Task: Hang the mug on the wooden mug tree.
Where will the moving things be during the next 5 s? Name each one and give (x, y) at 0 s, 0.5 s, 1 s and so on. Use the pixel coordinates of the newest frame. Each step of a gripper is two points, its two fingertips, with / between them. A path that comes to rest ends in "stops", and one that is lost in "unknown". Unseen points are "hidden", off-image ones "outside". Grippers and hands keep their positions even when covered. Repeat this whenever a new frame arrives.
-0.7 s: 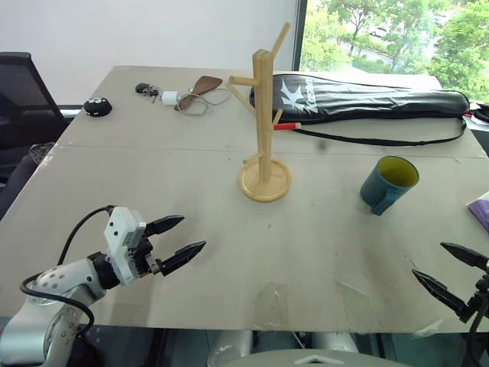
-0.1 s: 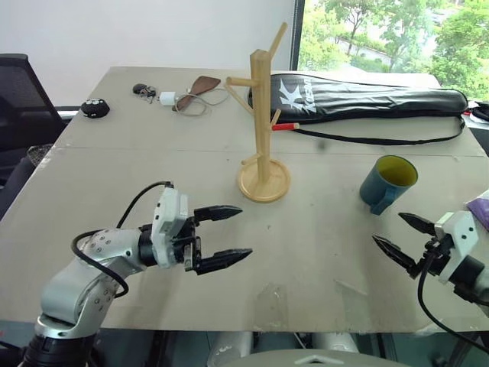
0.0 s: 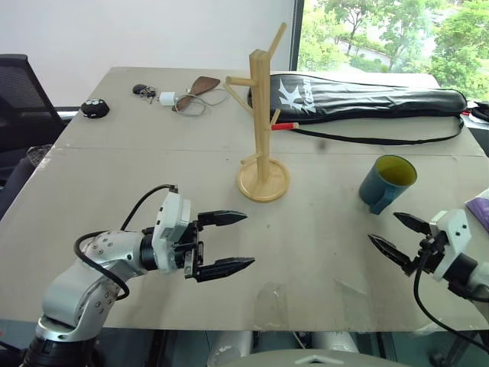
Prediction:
teal mug with yellow interior: (388, 183) (390, 184) (391, 184) (382, 171) (332, 119) (308, 119) (295, 122) (288, 139) (288, 154) (293, 151) (293, 151)
wooden mug tree: (263, 127) (261, 127) (260, 127) (260, 127) (263, 126) (257, 127) (253, 128) (257, 128) (263, 129) stops
left gripper: (248, 216)/(254, 260) (244, 217)/(252, 260) (240, 217)/(250, 259) (230, 214)/(243, 255) (197, 198)/(217, 237) (182, 186)/(199, 226) (174, 172)/(184, 210) (172, 178)/(182, 214) (169, 184)/(180, 219) (167, 176)/(180, 209) (167, 168)/(182, 198)
right gripper: (393, 213)/(368, 235) (387, 207)/(365, 224) (381, 201)/(363, 213) (365, 187)/(350, 195) (315, 147)/(304, 156) (295, 148)/(286, 157) (283, 149)/(274, 159) (305, 152)/(293, 169) (342, 160)/(327, 183) (384, 186)/(367, 203) (394, 188)/(376, 205)

